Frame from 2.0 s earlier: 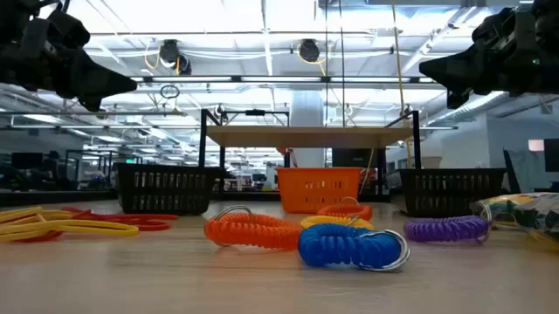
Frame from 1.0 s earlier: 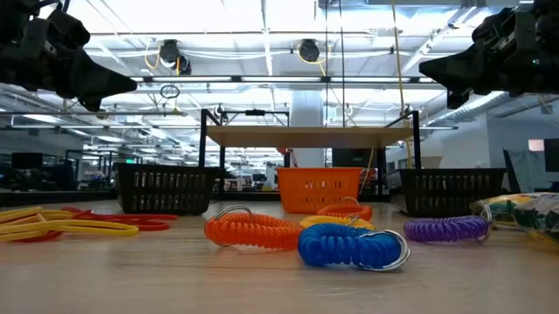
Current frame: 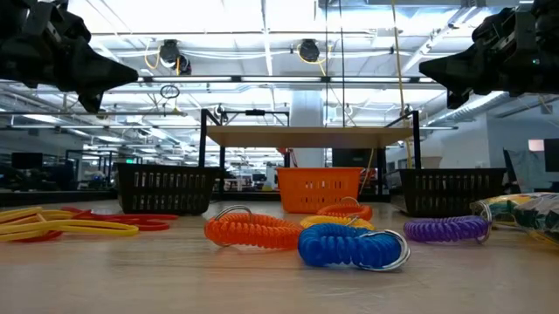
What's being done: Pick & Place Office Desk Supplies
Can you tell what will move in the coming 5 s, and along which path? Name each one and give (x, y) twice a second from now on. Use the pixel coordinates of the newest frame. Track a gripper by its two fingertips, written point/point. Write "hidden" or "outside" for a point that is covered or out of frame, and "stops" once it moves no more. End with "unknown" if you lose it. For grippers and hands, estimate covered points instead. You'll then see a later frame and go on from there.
robot's left gripper: (137, 76)/(137, 74) (138, 66)/(137, 65) (103, 143)/(103, 142) (17, 176)/(16, 175) (3, 174)/outside outside outside outside outside outside outside
robot's right gripper: (422, 70)/(422, 70) (423, 56)/(423, 56) (425, 41)/(425, 41) (417, 55)/(417, 55) (417, 50)/(417, 50) stops

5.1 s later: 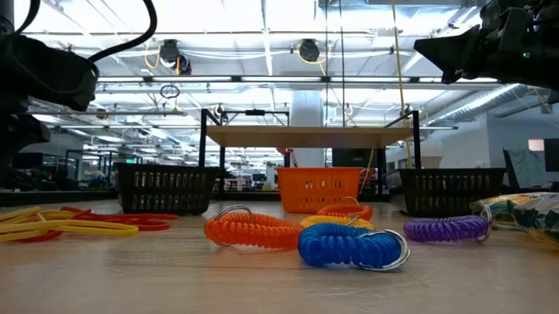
red rubber band: (31, 225) (31, 225) (28, 197) (30, 167) (40, 148) (23, 196) (22, 219) (24, 215) (26, 210) (24, 214) (22, 217)
red rubber band: (52, 217) (52, 217) (48, 194) (47, 171) (52, 156) (24, 201) (13, 221) stops
yellow rubber band: (24, 218) (24, 218) (31, 208) (33, 208) (24, 228) stops
robot's left gripper: outside outside outside outside (12, 61)/(12, 61) outside (28, 148)/(8, 148) (60, 207)/(36, 216) (67, 216)/(46, 223) (80, 205)/(63, 213) (66, 197)/(47, 199)

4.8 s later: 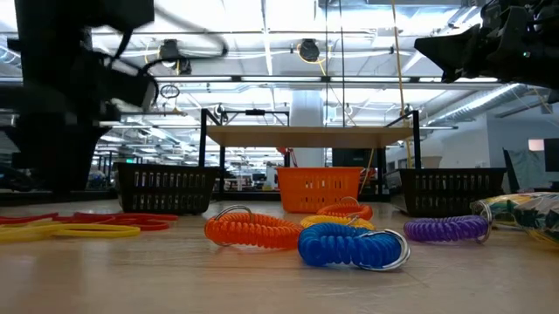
red rubber band: (22, 219) (22, 215) (22, 218) (24, 218) (37, 213) (36, 217) (35, 218) (35, 218) (35, 218) (35, 217) (32, 193)
robot's left gripper: (78, 189)/(64, 194) (56, 217)/(34, 224) (51, 220)/(28, 226) (56, 193)/(31, 196) (70, 205)/(47, 210) (61, 209)/(37, 215) (62, 201)/(39, 206) (63, 215)/(39, 221) (46, 217)/(20, 223) (66, 221)/(46, 226) (58, 199)/(57, 199)

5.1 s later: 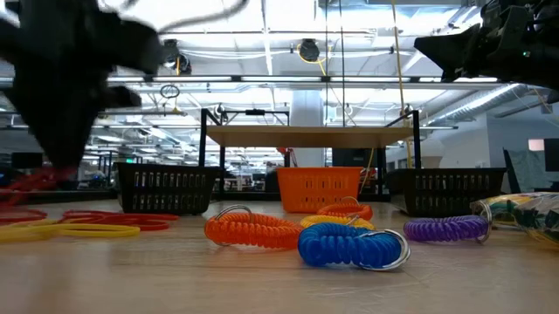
red rubber band: (31, 187) (85, 96) (85, 92) (100, 128) (152, 154) hidden hidden hidden hidden hidden hidden
robot's left gripper: (66, 167)/(65, 167) (106, 14)/(106, 14) (98, 68)/(98, 68) (144, 60)/(144, 60) (163, 146)/(163, 146) (162, 153)/(159, 150) (173, 36)/(167, 24) (147, 54)/(147, 54) (133, 77)/(133, 77) (131, 95)/(131, 95) (132, 95)/(132, 94)
robot's right gripper: (417, 47)/(417, 47) (417, 48)/(417, 48) (417, 48)/(417, 48) (417, 47)/(417, 47) (417, 48)/(417, 48) (417, 48)/(417, 48) (417, 48)/(417, 48) (417, 49)/(417, 49) (416, 54)/(416, 54) (416, 54)/(416, 54) (413, 67)/(413, 67)

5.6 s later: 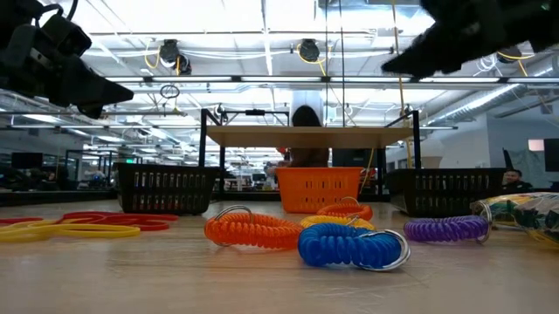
purple coil keychain: (447, 229) (447, 229) (447, 229) (452, 229) (441, 225) (414, 182) (418, 93) (409, 44) (381, 58) (339, 111) hidden
robot's right gripper: (384, 52)/(384, 52) (378, 53)/(378, 53) (422, 109)/(411, 117) (424, 183)/(398, 187) (414, 207)/(408, 207) (341, 53)/(339, 54) outside (416, 33)/(416, 34) (401, 35)/(401, 35) (333, 95)/(333, 95) (333, 155)/(333, 155)

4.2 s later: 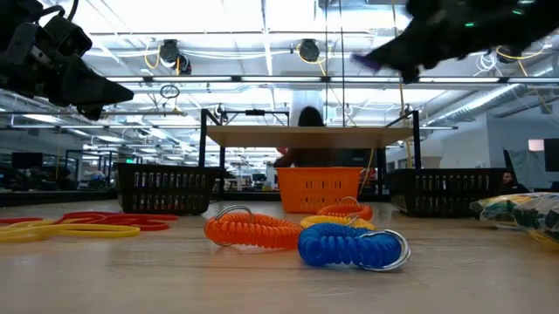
purple coil keychain: (369, 63) (318, 144) hidden hidden hidden hidden hidden hidden hidden hidden hidden
robot's right gripper: (368, 48)/(368, 48) (325, 124)/(325, 124) (332, 157)/(333, 157) (317, 74)/(317, 78) (385, 26)/(385, 27) (420, 31)/(420, 31) (418, 33)/(418, 33) (521, 73)/(520, 73) outside/(545, 144) outside/(549, 175) outside

